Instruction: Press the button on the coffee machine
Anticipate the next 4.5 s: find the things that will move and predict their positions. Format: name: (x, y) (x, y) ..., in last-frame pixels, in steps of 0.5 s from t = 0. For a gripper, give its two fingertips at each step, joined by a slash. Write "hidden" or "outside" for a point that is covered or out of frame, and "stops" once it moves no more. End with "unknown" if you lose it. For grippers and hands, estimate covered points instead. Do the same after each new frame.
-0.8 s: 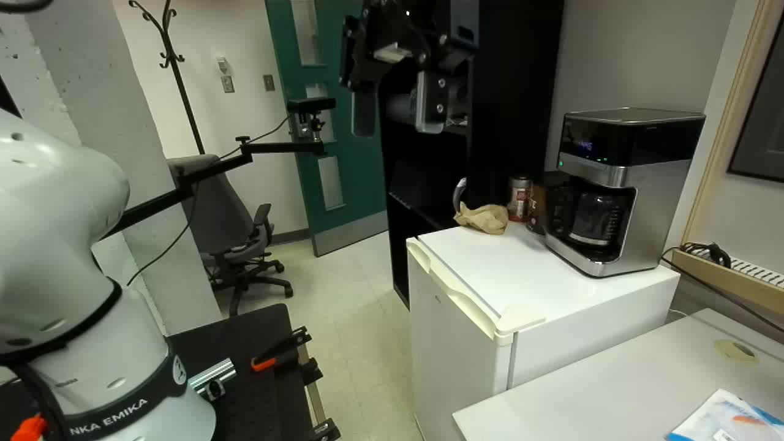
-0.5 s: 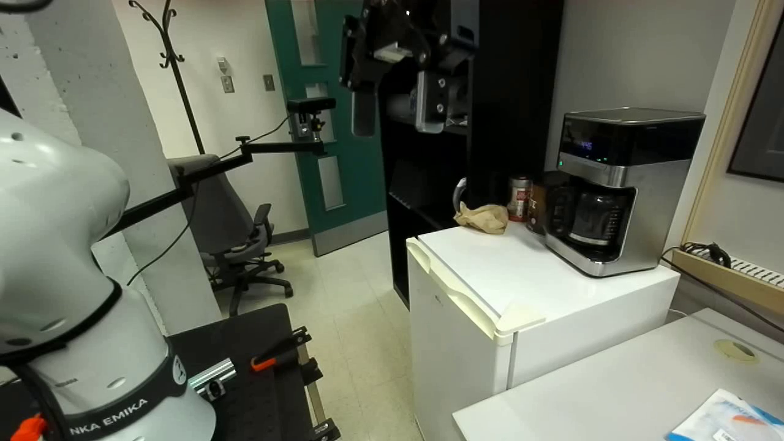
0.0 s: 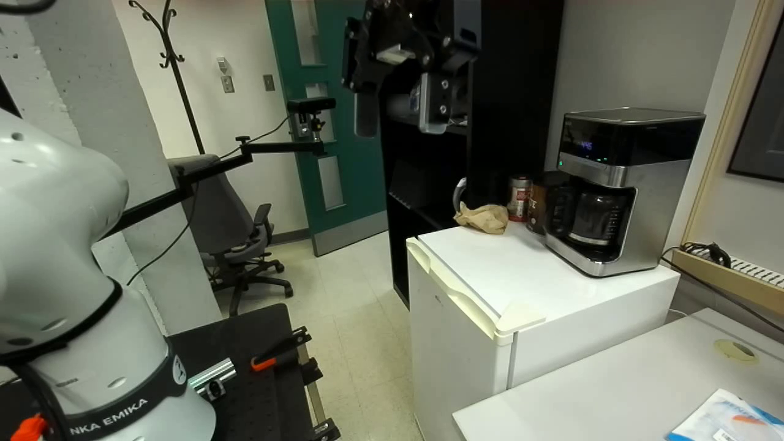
gripper: (431, 136)/(370, 141) (485, 161)/(417, 164) (525, 187)/(464, 191) (536, 195)/(516, 201) (556, 184)/(556, 185) (572, 177)/(572, 177) (584, 165)/(584, 165) (587, 164)/(587, 164) (595, 164)/(594, 164) (599, 166)/(598, 166)

